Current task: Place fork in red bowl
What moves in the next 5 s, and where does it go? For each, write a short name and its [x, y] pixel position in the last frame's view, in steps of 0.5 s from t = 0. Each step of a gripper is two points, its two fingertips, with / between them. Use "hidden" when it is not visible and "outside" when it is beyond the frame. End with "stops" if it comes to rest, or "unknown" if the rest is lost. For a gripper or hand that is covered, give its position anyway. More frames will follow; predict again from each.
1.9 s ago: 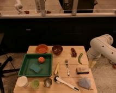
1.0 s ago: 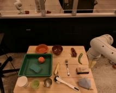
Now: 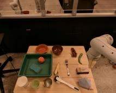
robot's right gripper: [90, 68]/[86, 55] [90, 68]/[86, 55] [84, 65]/[83, 53] [77, 64]/[79, 53] [75, 64]/[78, 53] [74, 64]/[77, 53] [69, 67]/[73, 57] [67, 71]/[71, 60] [65, 72]/[69, 62] [64, 73]/[68, 63] [63, 72]/[68, 63]

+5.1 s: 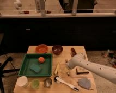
robot's right gripper: [63, 72]/[67, 63] [62, 72]/[67, 63] [62, 73]/[67, 63] [63, 73]/[68, 64] [62, 73]/[67, 64] [63, 73]/[68, 64] [63, 73]/[68, 64] [64, 71]/[67, 66] [65, 69]/[66, 68] stops

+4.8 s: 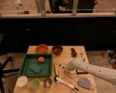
metal fork: [66, 69] [66, 66] [64, 62] [62, 61] [62, 60] [59, 58] [54, 56] [51, 54] [48, 51] [45, 50] [43, 49]
robot's right gripper: [65, 69]/[66, 68] [65, 66]/[65, 65] [63, 62]/[64, 61] [61, 60]/[62, 60] [61, 60]/[61, 60] [58, 57]/[59, 57] [54, 55]/[54, 54] [50, 53]/[50, 53] [46, 51]/[46, 50] [43, 50]/[43, 49] [41, 49]/[42, 48]

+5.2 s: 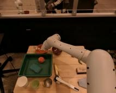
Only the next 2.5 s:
metal fork: [43, 49] [43, 49] [43, 49] [42, 48] [41, 47] [40, 47]
robot's right gripper: [41, 49]/[41, 48] [41, 49]/[41, 48] [41, 49]/[42, 48] [40, 47]/[41, 47] [39, 47]/[40, 46] [39, 47]/[39, 46]

